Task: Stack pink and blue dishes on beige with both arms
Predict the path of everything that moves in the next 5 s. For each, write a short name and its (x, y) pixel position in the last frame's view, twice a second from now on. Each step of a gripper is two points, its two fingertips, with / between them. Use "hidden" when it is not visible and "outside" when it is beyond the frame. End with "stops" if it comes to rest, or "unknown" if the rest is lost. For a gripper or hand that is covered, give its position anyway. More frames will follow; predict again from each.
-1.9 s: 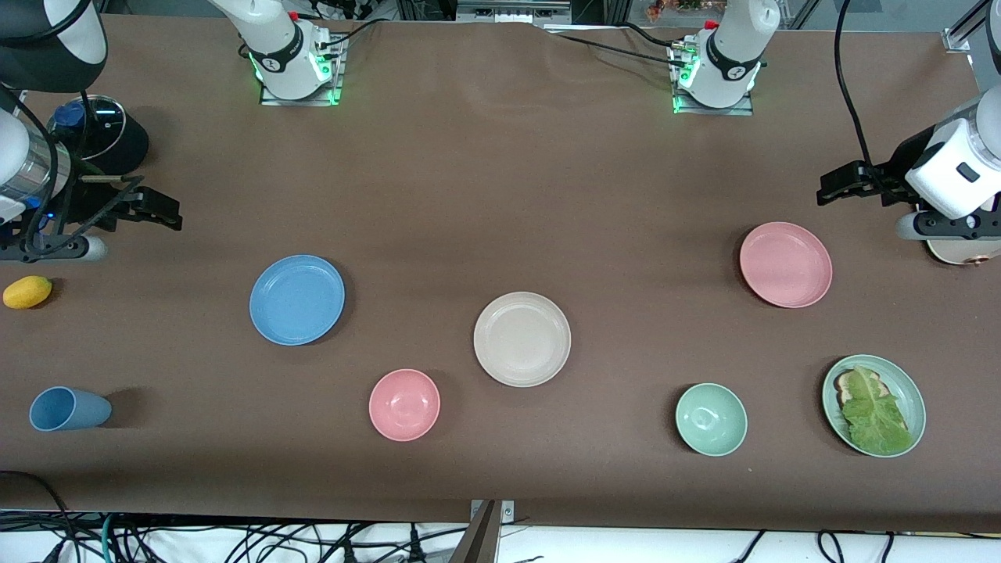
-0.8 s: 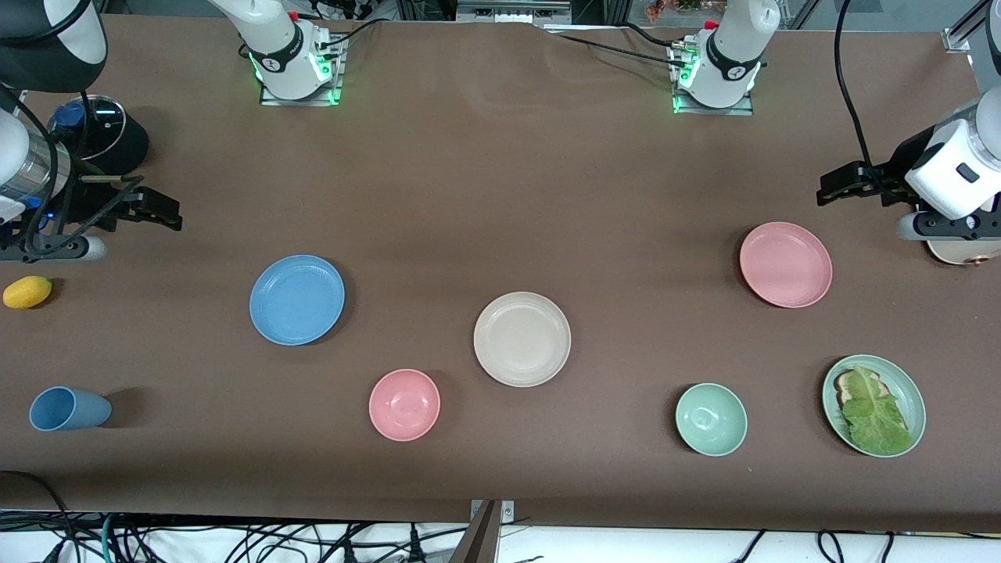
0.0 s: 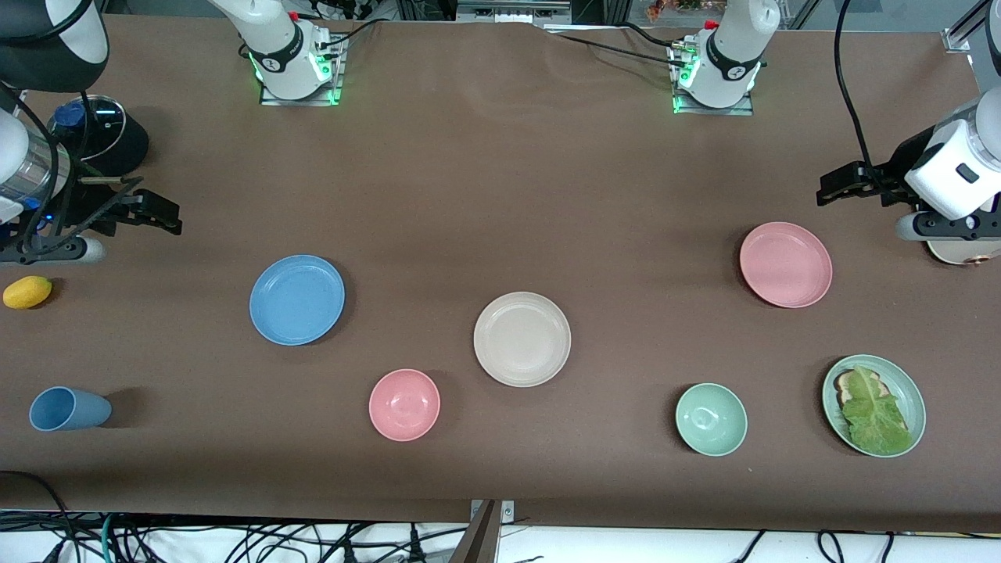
robot's left gripper: (820, 199)/(880, 199) (804, 215)/(861, 215) (780, 243)/(832, 242) (795, 256)/(840, 261) (827, 245)/(866, 257) (838, 245)/(873, 262) (832, 249)/(861, 262) (812, 261)/(836, 268) (811, 266)/(835, 271) (807, 268)/(829, 272) (811, 271)/(815, 272)

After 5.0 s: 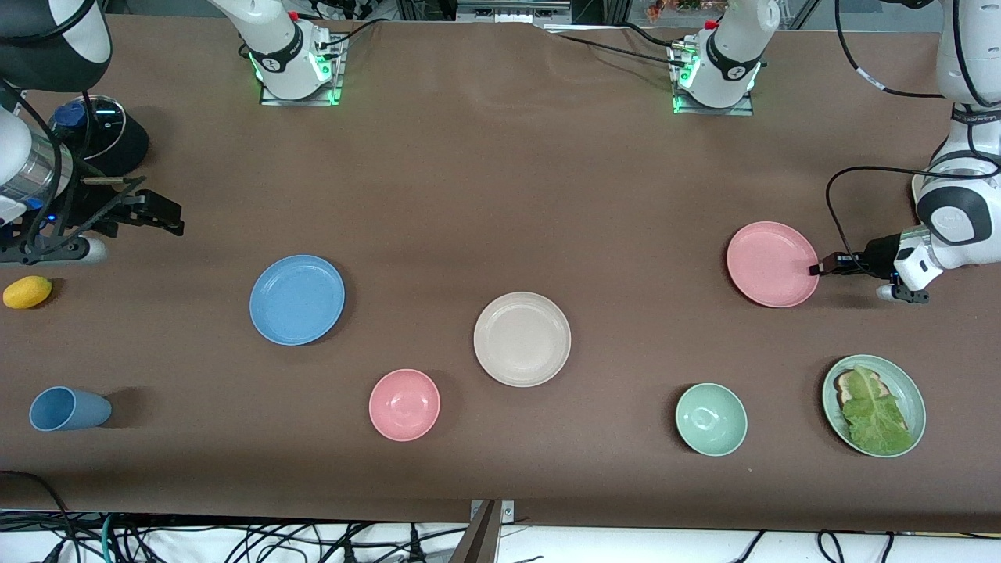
pink plate: (773, 264) (759, 279) (717, 297) (633, 314) (560, 322) (538, 328) (527, 334) stops
robot's left gripper: (811, 271)/(815, 272) (813, 276)/(814, 276) (763, 312)/(765, 313) (666, 312)/(667, 312) (604, 322)/(606, 322) (579, 324)/(581, 324) (570, 329)/(572, 329) (567, 332)/(571, 332) (560, 337)/(574, 337) (593, 336)/(608, 337) (642, 340)/(657, 343)
robot's right gripper: (119, 232)/(179, 230) (119, 231)/(179, 230) (119, 231)/(179, 230) (119, 231)/(179, 230) (116, 231)/(175, 230) (107, 234)/(166, 234) (95, 235)/(153, 237) (123, 253)/(178, 251) (158, 287)/(208, 285) (199, 297)/(243, 295) (221, 294)/(262, 293)

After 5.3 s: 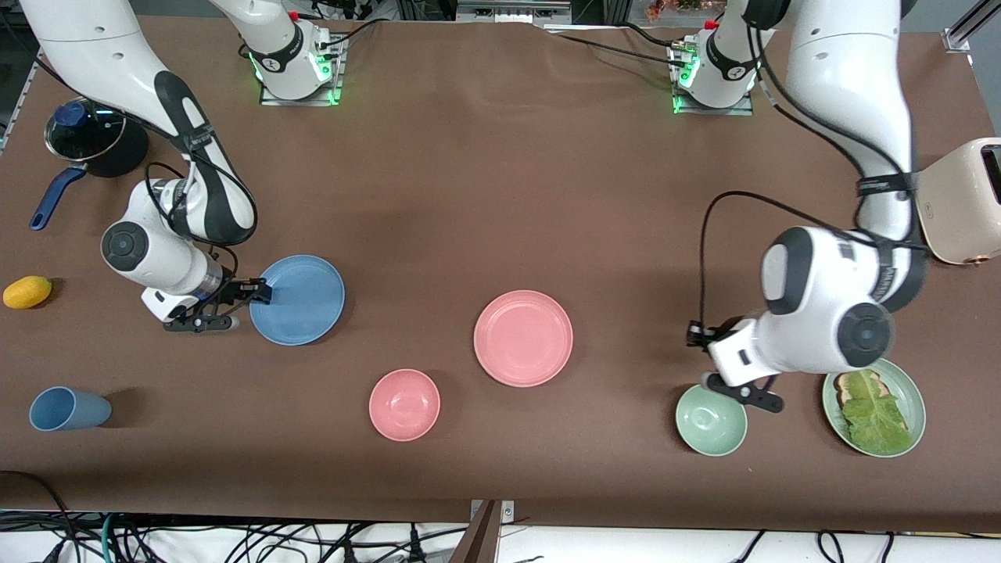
blue plate: (297, 299) (294, 300) (290, 304) (286, 308) (337, 302) (421, 308) (495, 317) (523, 327) (527, 329) (524, 333) (522, 336)
robot's left gripper: (687, 340)/(702, 345) (769, 342)/(783, 349) (780, 325)/(796, 329) (801, 299)/(826, 303) (807, 256)/(865, 261) (835, 235)/(899, 240) (840, 182)/(908, 188) (827, 168)/(891, 173) (825, 163)/(889, 167) (822, 178)/(885, 182) (814, 188)/(874, 192)
robot's right gripper: (232, 301)/(266, 300) (249, 302)/(257, 302) (248, 302)/(253, 302) (232, 310)/(235, 310) (281, 308)/(283, 308) (366, 299)/(368, 299) (449, 301)/(451, 302) (480, 307)/(482, 307) (483, 307)/(485, 308) (481, 308)/(483, 309) (470, 308)/(489, 316)

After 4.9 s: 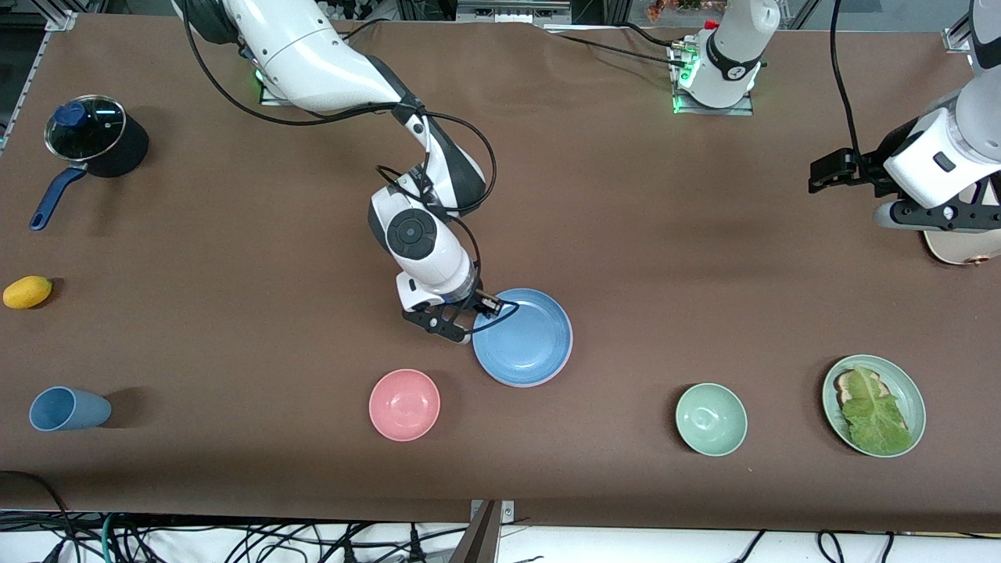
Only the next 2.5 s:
robot's right gripper: (473, 308)/(488, 314) (438, 314)/(467, 324) (333, 314)/(380, 323) (225, 273)/(282, 274) (148, 210)/(207, 206) (125, 186)/(185, 180)

